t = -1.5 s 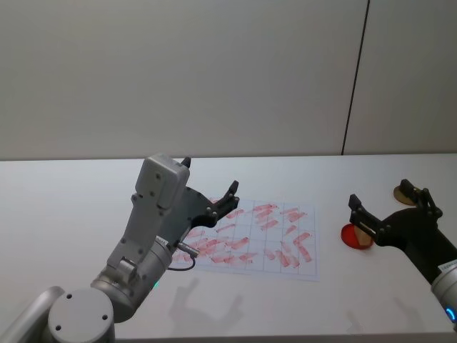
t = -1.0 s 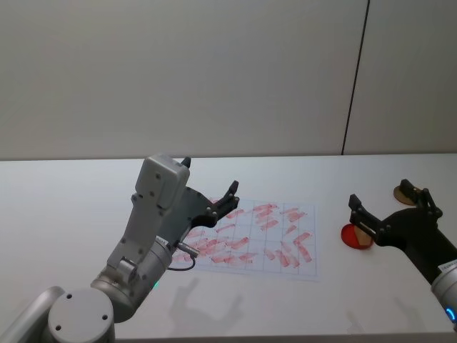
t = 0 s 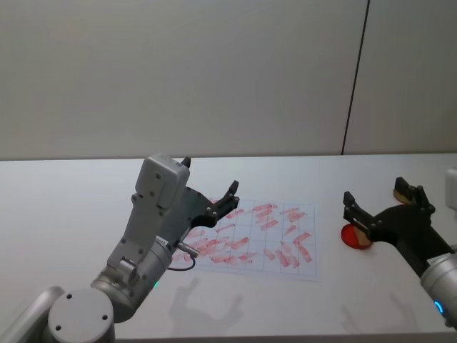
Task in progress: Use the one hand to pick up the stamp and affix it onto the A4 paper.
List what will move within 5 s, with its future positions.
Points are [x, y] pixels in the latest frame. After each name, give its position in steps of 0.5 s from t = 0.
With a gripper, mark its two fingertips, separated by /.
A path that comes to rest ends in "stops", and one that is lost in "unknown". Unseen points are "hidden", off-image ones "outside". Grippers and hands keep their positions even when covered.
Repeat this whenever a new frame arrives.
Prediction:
wooden stamp: [363, 232] [363, 232] [363, 232] [363, 232] [363, 232] [363, 232] [363, 232] [363, 232] [362, 232] [363, 232] [357, 211]
robot's right gripper: [345, 198]/[393, 184] [348, 192]/[395, 180] [349, 184]/[394, 175] [349, 189]/[392, 181] [348, 204]/[389, 197] [349, 216]/[389, 209] [344, 223]/[383, 215] [346, 226]/[370, 221] [355, 228]/[363, 226] [356, 229]/[365, 227] [353, 214]/[362, 212]

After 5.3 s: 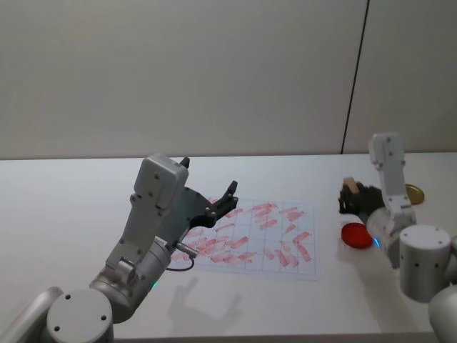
wooden stamp: [351, 191] [332, 194] [314, 197] [298, 203] [295, 218] [297, 231] [298, 241] [298, 246] [298, 248] [299, 242] [299, 225]
robot's right gripper: [344, 188]/[353, 186] [314, 162]/[324, 160] [293, 179]/[302, 175] [292, 201]/[300, 198] [289, 217]/[297, 214] [290, 230]/[298, 227] [292, 240]/[300, 236] [291, 247]/[299, 243] [292, 250]/[300, 246] [294, 252]/[301, 249] [296, 252]/[303, 248]

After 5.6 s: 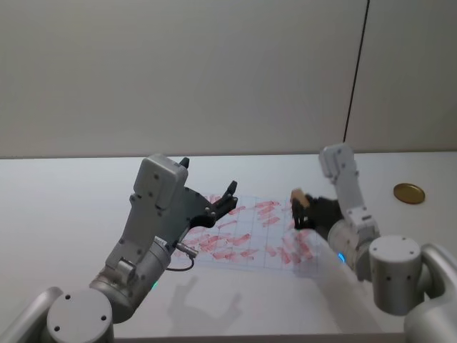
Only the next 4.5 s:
wooden stamp: [300, 203] [330, 182] [359, 180] [367, 201] [366, 218] [364, 229] stops
robot's right gripper: [294, 203]/[303, 200] [317, 173]/[327, 170] [352, 178]/[361, 176] [361, 199]/[370, 197] [358, 217]/[367, 215] [355, 226]/[365, 224] [344, 222]/[373, 216] [349, 192]/[389, 185] [371, 170]/[416, 162] [381, 162]/[428, 154]

